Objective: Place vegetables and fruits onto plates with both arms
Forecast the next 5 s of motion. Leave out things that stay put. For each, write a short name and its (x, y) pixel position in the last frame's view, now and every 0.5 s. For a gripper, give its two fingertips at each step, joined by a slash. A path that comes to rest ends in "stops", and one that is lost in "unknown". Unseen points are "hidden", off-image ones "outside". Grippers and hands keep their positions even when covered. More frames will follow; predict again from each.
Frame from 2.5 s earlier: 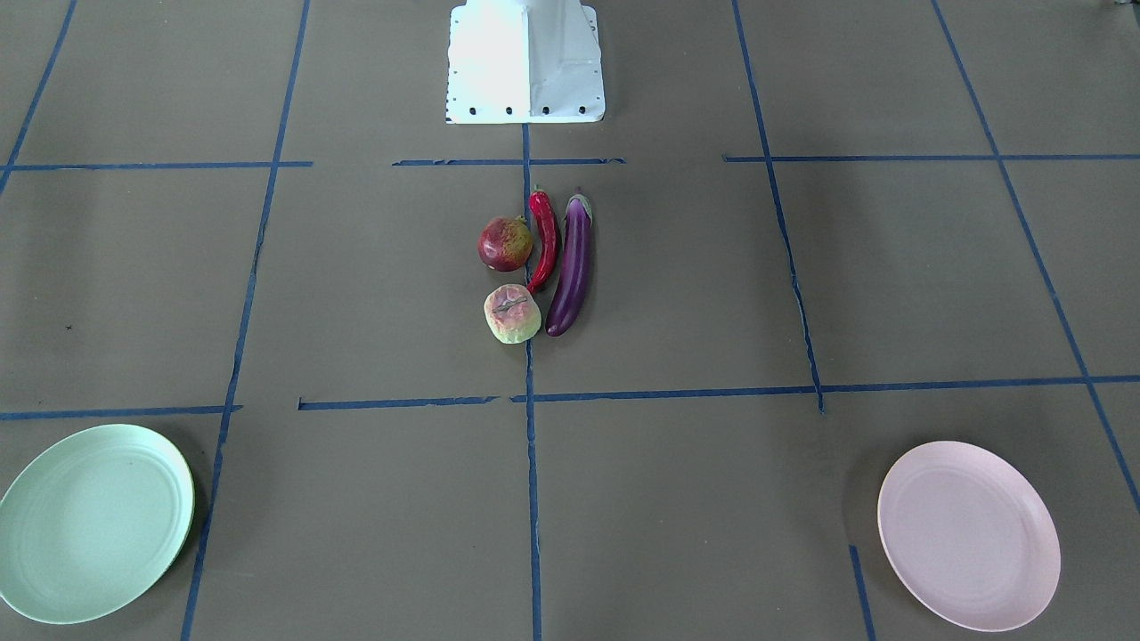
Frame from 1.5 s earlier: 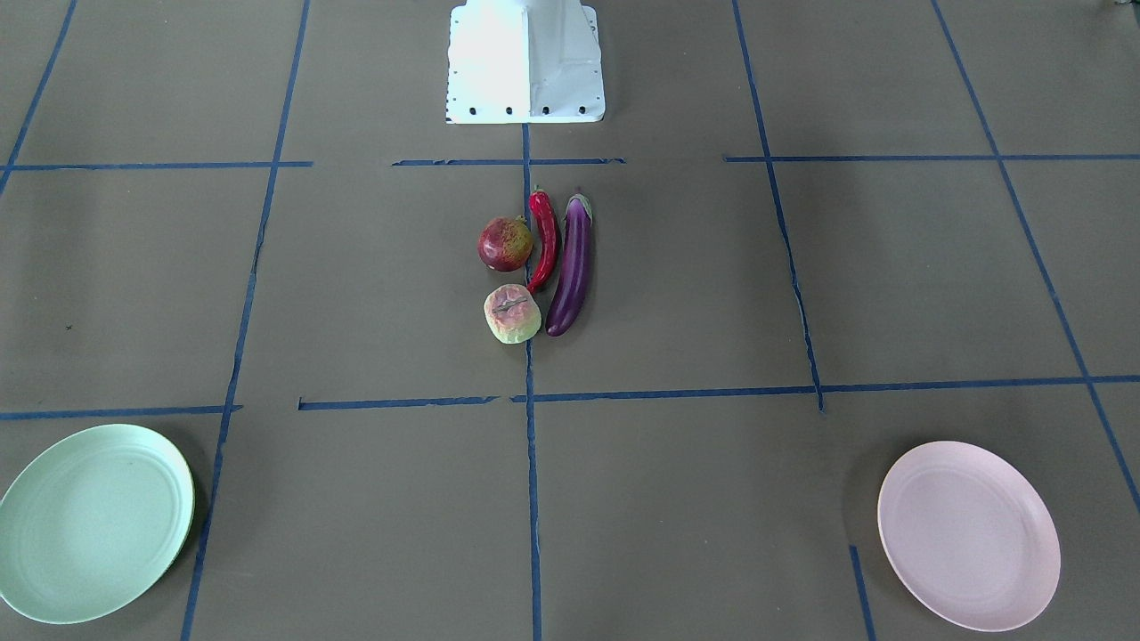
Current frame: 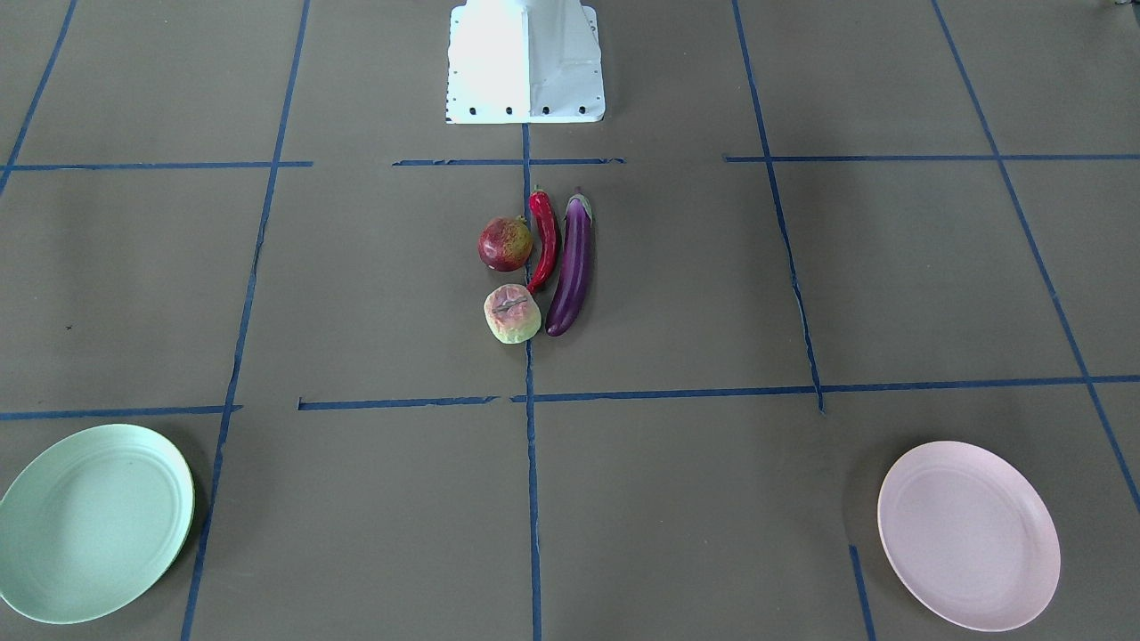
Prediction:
red pomegranate: (504, 244) (504, 244) (504, 244) (504, 244) (504, 244) (505, 245) (431, 279) (282, 344) (134, 410) (51, 464) (39, 505)
robot's left gripper: outside outside outside outside outside outside outside outside outside outside/(1129, 223) outside/(1112, 225)
robot's right gripper: outside (193, 241)/(124, 246) (424, 223)/(361, 219) (514, 235)/(458, 221) (531, 246)/(477, 229) (535, 257)/(483, 240) (495, 251)/(453, 236) (339, 277)/(286, 264) (145, 386)/(79, 377) (85, 466)/(21, 459) (75, 473)/(0, 465)

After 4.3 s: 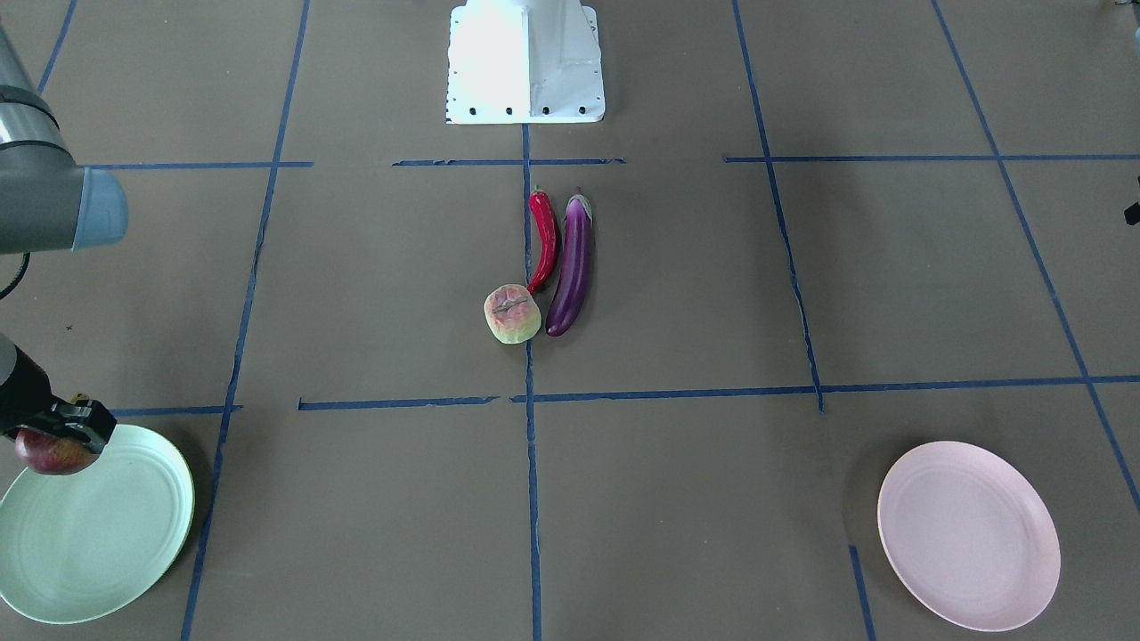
red pomegranate: (57, 443) (45, 485) (32, 527) (28, 542) (31, 533) (34, 524) (30, 536) (28, 546) (27, 556) stops
purple eggplant: (572, 265) (572, 265) (572, 265) (572, 265) (572, 265) (572, 265) (571, 266) (570, 268) (572, 272) (683, 322) (794, 372)
robot's left gripper: outside/(1131, 221) outside/(1126, 223) (1133, 258)/(1066, 238) (900, 292)/(842, 268) (667, 269)/(610, 243) (596, 244)/(540, 224) (590, 257)/(535, 240) (585, 267)/(529, 252) (600, 282)/(551, 271) (587, 284)/(566, 279) (691, 342)/(668, 342)
robot's right gripper: (99, 442)/(34, 435) (78, 471)/(14, 465) (53, 477)/outside outside outside outside outside outside outside stops

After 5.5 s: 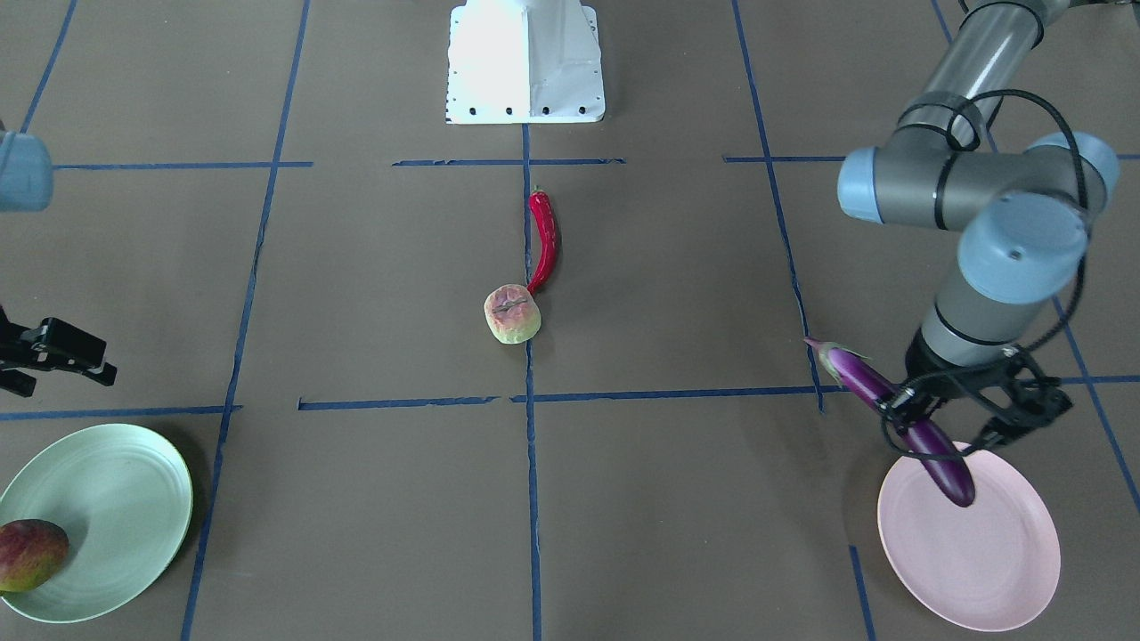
pale green-pink peach: (511, 313) (511, 313) (511, 313) (511, 313) (511, 313) (511, 315) (478, 337) (435, 365) (289, 424) (125, 489) (80, 499)
purple eggplant: (903, 422) (986, 495) (988, 505) stops
robot's left gripper: (914, 418)/(893, 428) (1004, 491)/(986, 504) (1007, 490)/(961, 519) (1003, 471)/(951, 502) (1000, 467)/(949, 498) (999, 467)/(948, 498) (997, 467)/(946, 497) (961, 462)/(910, 490) (826, 418)/(773, 440) (763, 390)/(711, 410) (704, 361)/(650, 373)
robot's right gripper: (108, 379)/(33, 389) (286, 329)/(217, 336) (441, 307)/(377, 304) (516, 304)/(456, 295) (535, 307)/(475, 295) (545, 316)/(487, 303) (538, 318)/(494, 308) (480, 354)/(434, 342) (271, 439)/(215, 430) (123, 493)/(61, 485) (112, 495)/(37, 485)

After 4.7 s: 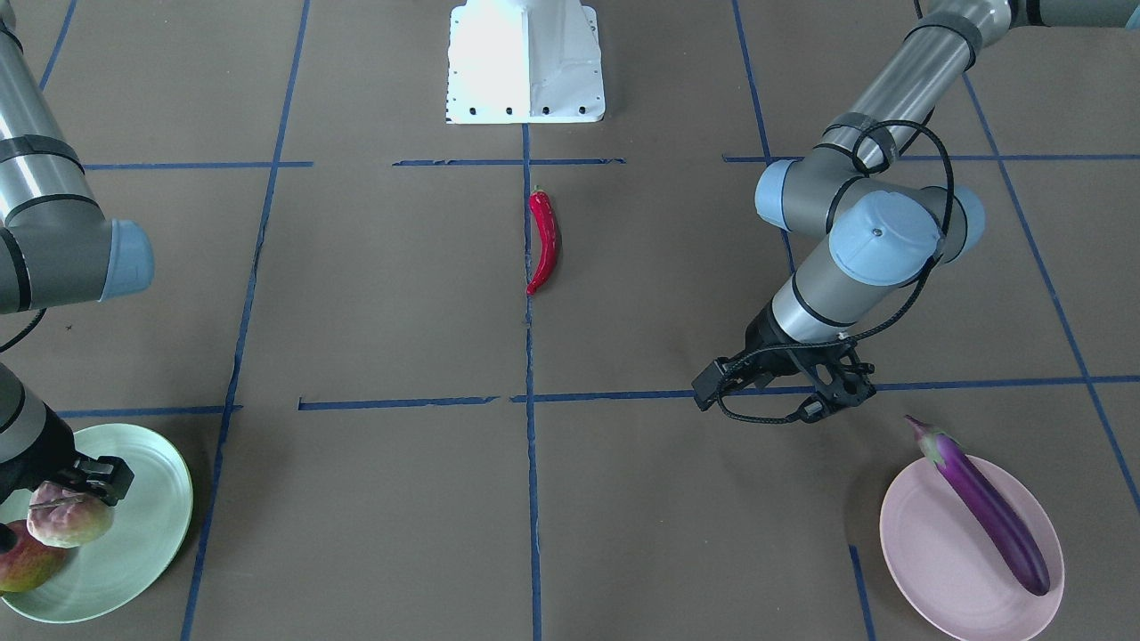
pale green-pink peach: (69, 511) (86, 493) (104, 477) (135, 474) (144, 474) stops
red chili pepper: (543, 240) (543, 240) (543, 240) (543, 240) (543, 240) (543, 238) (608, 281) (735, 367) (862, 453) (959, 529) (952, 544)
robot's left gripper: (752, 386)/(700, 404) (671, 342)/(615, 349) (601, 295)/(541, 292) (583, 262)/(525, 255) (570, 247)/(525, 241) (561, 244)/(533, 240) (554, 237)/(542, 235) (674, 310)/(661, 313) (872, 452)/(861, 460) (982, 532)/(971, 542) (1018, 522)/(973, 561)
robot's right gripper: (113, 495)/(51, 486) (106, 497)/(21, 488) (41, 508)/outside (18, 494)/outside (19, 488)/outside (19, 486)/outside (28, 476)/outside (26, 453)/outside (26, 433)/outside stops

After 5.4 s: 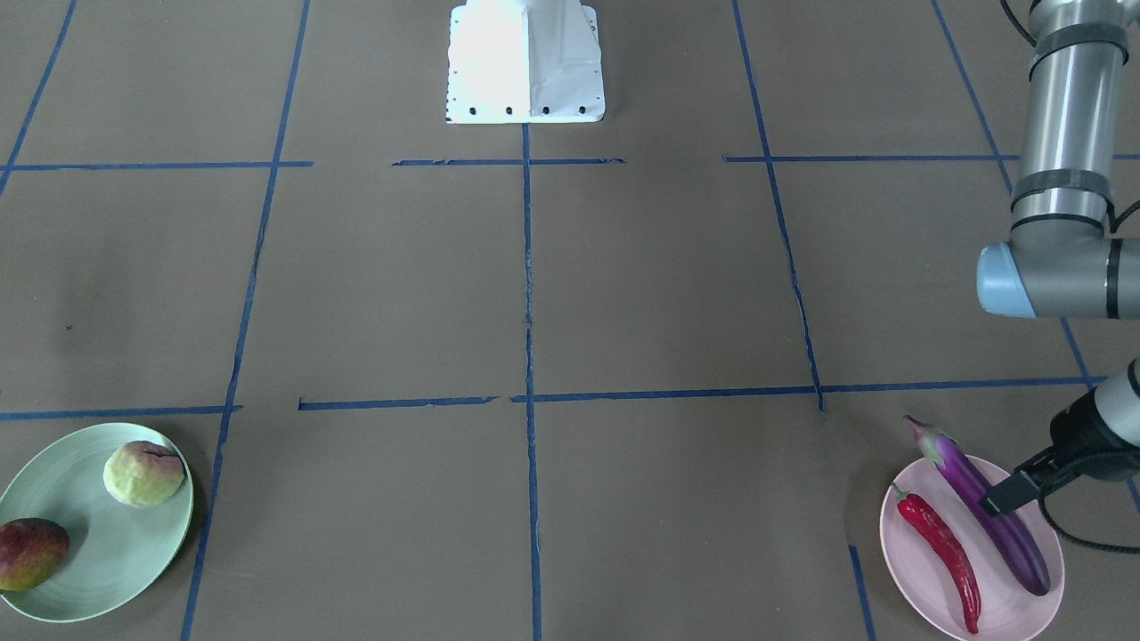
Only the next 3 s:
robot's left gripper: (1038, 481)/(986, 513) outside/(1107, 413) outside outside outside stops

